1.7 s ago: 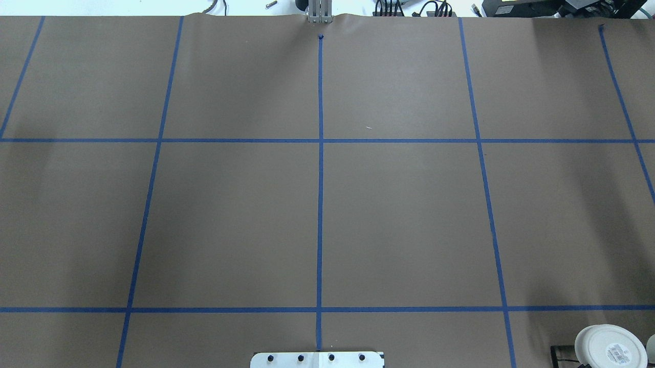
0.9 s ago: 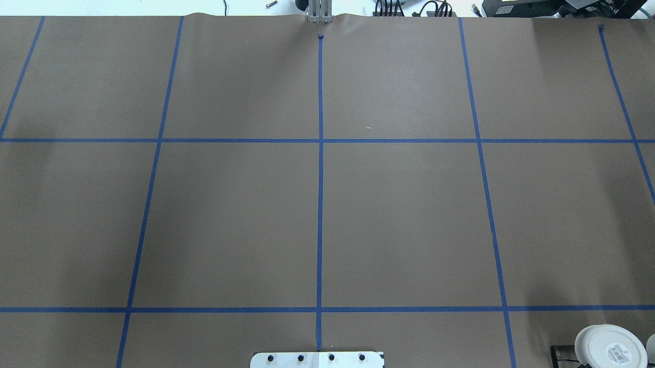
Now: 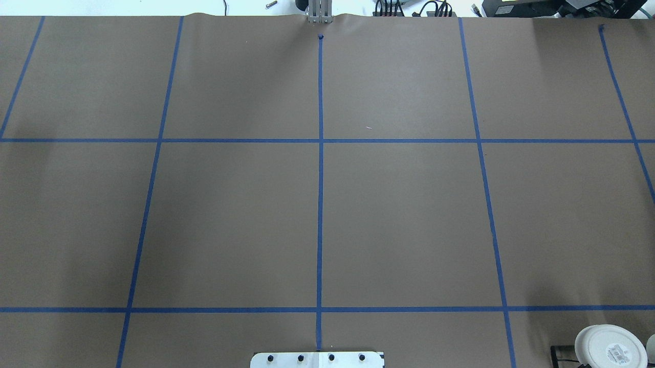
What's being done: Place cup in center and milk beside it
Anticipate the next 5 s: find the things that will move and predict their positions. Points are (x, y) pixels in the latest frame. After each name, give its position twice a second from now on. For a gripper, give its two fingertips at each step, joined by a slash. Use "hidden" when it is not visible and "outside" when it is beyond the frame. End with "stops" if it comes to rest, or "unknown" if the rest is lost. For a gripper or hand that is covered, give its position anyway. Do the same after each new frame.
white mug: hidden hidden hidden hidden (546, 148) (379, 140) (321, 139) (311, 141) stops
robot's right gripper: outside outside outside outside (570, 136)/(572, 136) (391, 130)/(393, 131) (334, 135)/(336, 135) (322, 126)/(337, 129) (354, 92)/(393, 102) (369, 95)/(407, 105) (371, 97)/(409, 106)

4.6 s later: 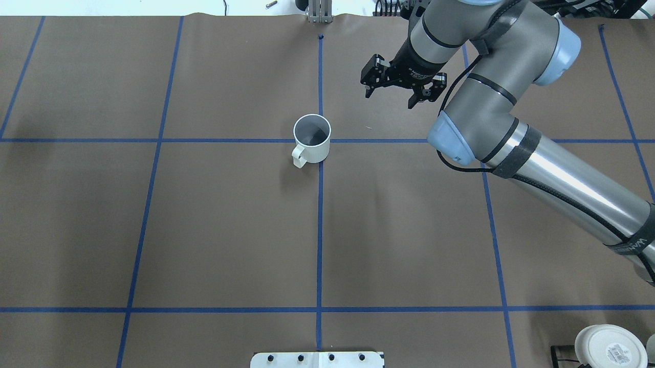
blue and white milk carton: hidden hidden hidden hidden (5, 106) (77, 81) (192, 85) (246, 103) (265, 110) (272, 112) (272, 112)
robot's left gripper: outside outside outside outside outside (36, 58)/(57, 56) (176, 67)/(197, 64) (235, 87)/(254, 84) (254, 94)/(273, 91) (221, 74)/(263, 67) (57, 80)/(99, 81)
robot's right gripper: (369, 96)/(408, 105) (372, 97)/(410, 107) (382, 104)/(420, 113) (396, 108)/(434, 118) (446, 111)/(485, 122) (547, 138)/(588, 143) (604, 149)/(645, 150) (615, 152)/outside stops

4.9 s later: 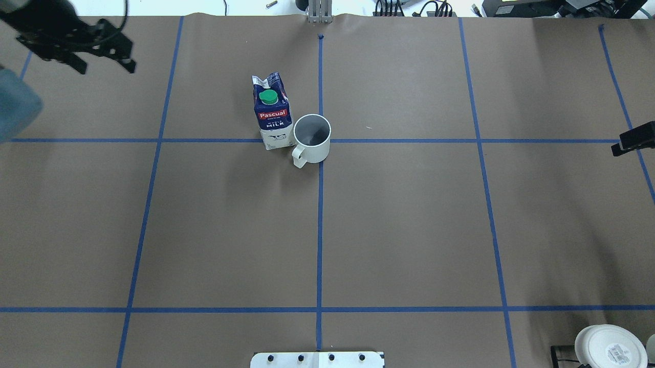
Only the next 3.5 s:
robot's left gripper: (93, 75)/(136, 74) outside outside outside outside outside outside outside
robot's right gripper: (617, 151)/outside (629, 140)/outside (643, 132)/outside (653, 114)/outside outside (647, 89)/outside (652, 83)/outside (653, 85)/outside

